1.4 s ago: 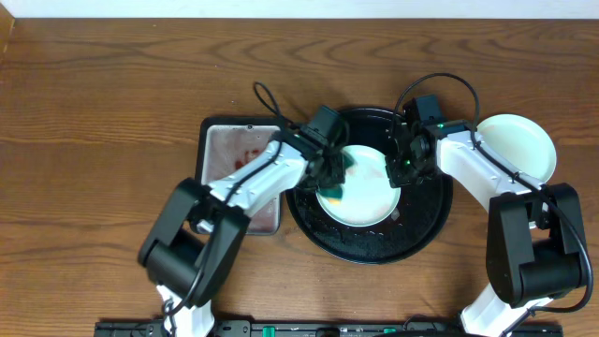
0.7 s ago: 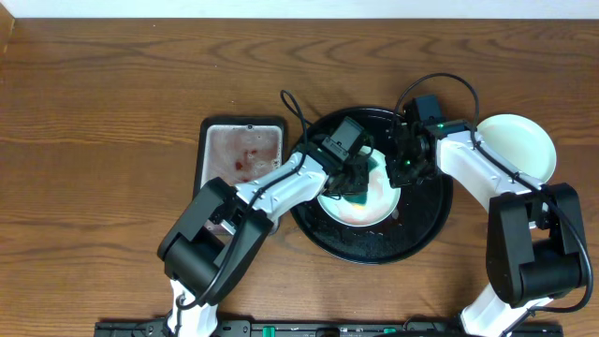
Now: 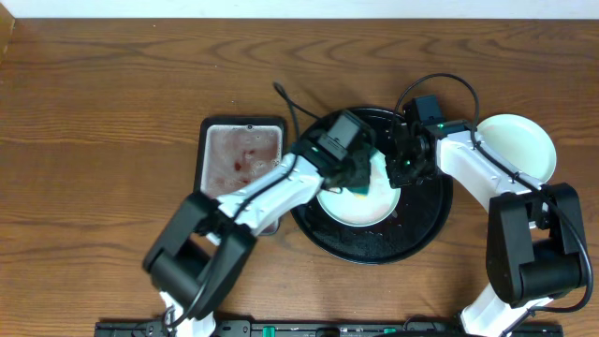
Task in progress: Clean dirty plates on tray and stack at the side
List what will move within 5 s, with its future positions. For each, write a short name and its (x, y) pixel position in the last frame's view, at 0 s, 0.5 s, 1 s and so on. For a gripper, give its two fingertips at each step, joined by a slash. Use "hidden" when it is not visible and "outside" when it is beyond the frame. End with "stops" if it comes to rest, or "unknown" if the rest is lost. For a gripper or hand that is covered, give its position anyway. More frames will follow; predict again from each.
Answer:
green and yellow sponge: (362, 172) (364, 179) (365, 186) (346, 185) (297, 171) (247, 158) (243, 181) stops
robot's left gripper: (360, 175)/(362, 175) (344, 190)/(347, 190) (347, 177)/(349, 177) (353, 197)/(356, 197) (318, 165)/(320, 165) (240, 156)/(242, 155) (225, 183)/(258, 176) (224, 176)/(257, 170) (241, 173)/(243, 172) (225, 174)/(255, 169) (236, 186)/(249, 184)

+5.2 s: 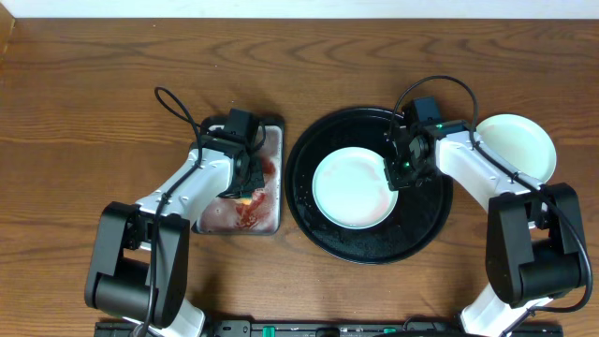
pale green plate: (355, 187) (355, 188) (355, 188) (354, 174) (370, 157) (379, 144) (375, 130) (371, 117) (423, 127) (484, 143) (511, 151)
robot's left gripper: (242, 185)/(244, 185) (223, 183)/(259, 178) (226, 192)/(262, 187) stops
robot's right gripper: (396, 183)/(396, 183) (395, 183)/(396, 183) (393, 185)/(393, 185) (392, 176)/(392, 176) (417, 152)/(417, 152) (415, 138)/(415, 138) (398, 128)/(398, 128) (406, 124)/(406, 124) (453, 136)/(453, 136) (525, 166)/(525, 166) (505, 137)/(524, 163)

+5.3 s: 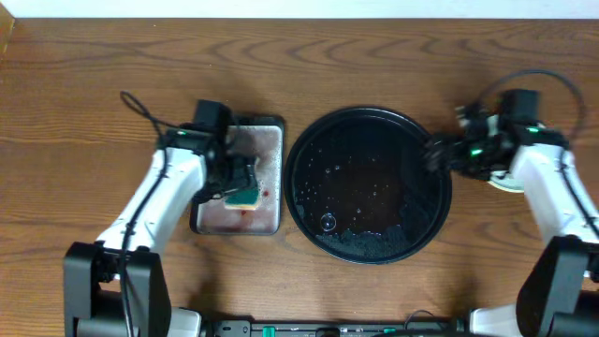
robot's left gripper: (215, 193)/(251, 184) (199, 222)/(237, 213) (178, 221)/(221, 220) (175, 225)/(218, 225) (175, 225)/(218, 225) (175, 226)/(219, 226) (176, 226)/(219, 226) (175, 226)/(219, 226) (175, 226)/(219, 226) (175, 226)/(219, 226) (168, 213)/(210, 209)
robot's right gripper: (418, 156)/(454, 165) (409, 173)/(454, 170) (443, 214)/(497, 209) (443, 242)/(497, 238) (444, 228)/(499, 222) (443, 193)/(499, 186) (435, 190)/(487, 184) (430, 196)/(481, 189) stops

